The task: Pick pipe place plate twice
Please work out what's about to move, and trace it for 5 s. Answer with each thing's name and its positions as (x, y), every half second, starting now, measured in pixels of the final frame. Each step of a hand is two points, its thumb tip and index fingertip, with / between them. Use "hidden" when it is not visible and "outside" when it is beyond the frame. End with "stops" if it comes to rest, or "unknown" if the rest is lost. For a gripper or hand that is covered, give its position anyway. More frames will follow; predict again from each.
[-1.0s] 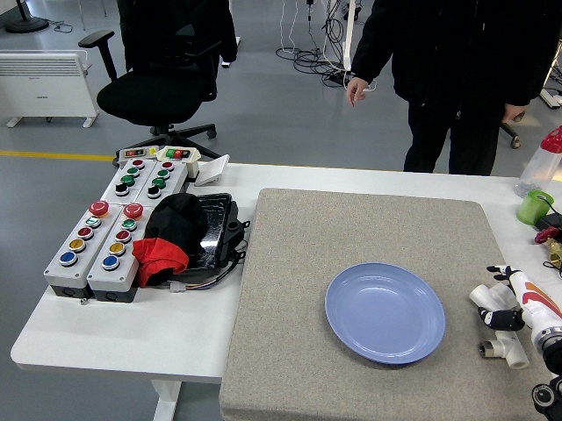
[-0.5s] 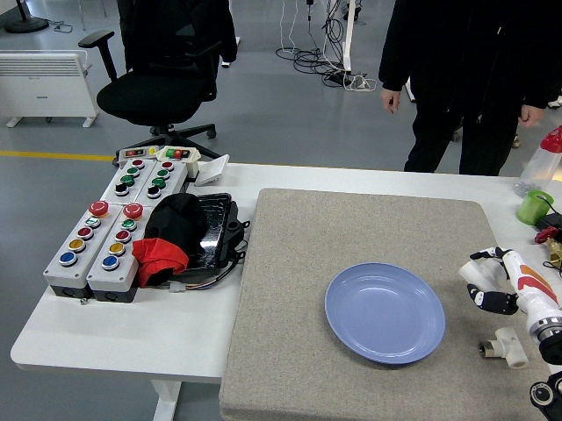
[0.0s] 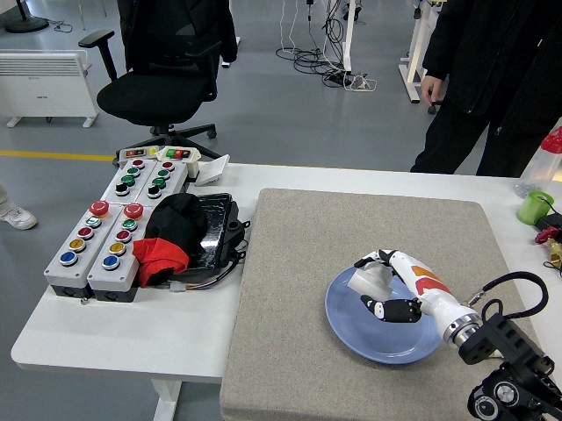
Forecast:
white plastic tee pipe fitting: (371, 282) (357, 307) stops
white tee pipe fitting with metal end: (506, 348) hidden (506, 348) (506, 348) (506, 348) (488, 328) (432, 292) (412, 311) (405, 318) stops
five-fingered robot hand: (363, 298)/(356, 265) (351, 321)/(341, 257) (427, 315)/(421, 242) (481, 356)/(479, 286) (499, 367)/(488, 317) (485, 339)/(472, 309) (428, 304)/(416, 269) (410, 320)/(400, 264) (452, 266)/(471, 209) (519, 231)/(527, 215) (552, 250)/(528, 244)
human hand on the left: (434, 99)/(429, 104) (426, 95)/(421, 99) (378, 121)/(373, 128) (369, 112)/(366, 118) (435, 125)/(430, 130) (466, 113)/(463, 117) (465, 108)/(462, 111) (455, 109)/(451, 111) (445, 110)/(442, 112) (438, 110)/(435, 112) (429, 104)/(426, 106)
human hand on the right: outside outside (511, 139)/(513, 146) (493, 146)/(495, 153) outside outside outside outside outside outside outside

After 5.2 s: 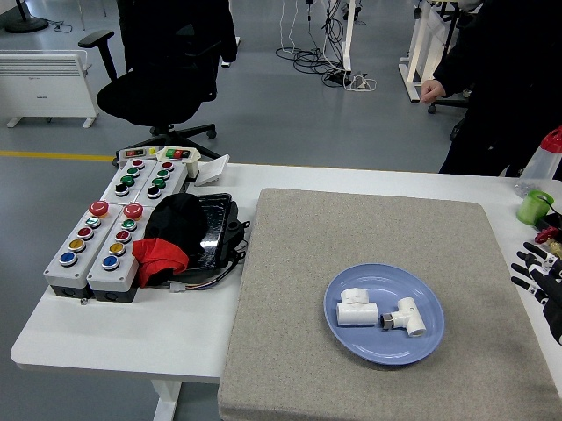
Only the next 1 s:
five-fingered robot hand: (559, 261)/(525, 245) (549, 263)/(515, 247) (545, 266)/(511, 250)
human hand on the left: (425, 100)/(422, 103) (409, 140)/(399, 144) (413, 231)/(392, 244)

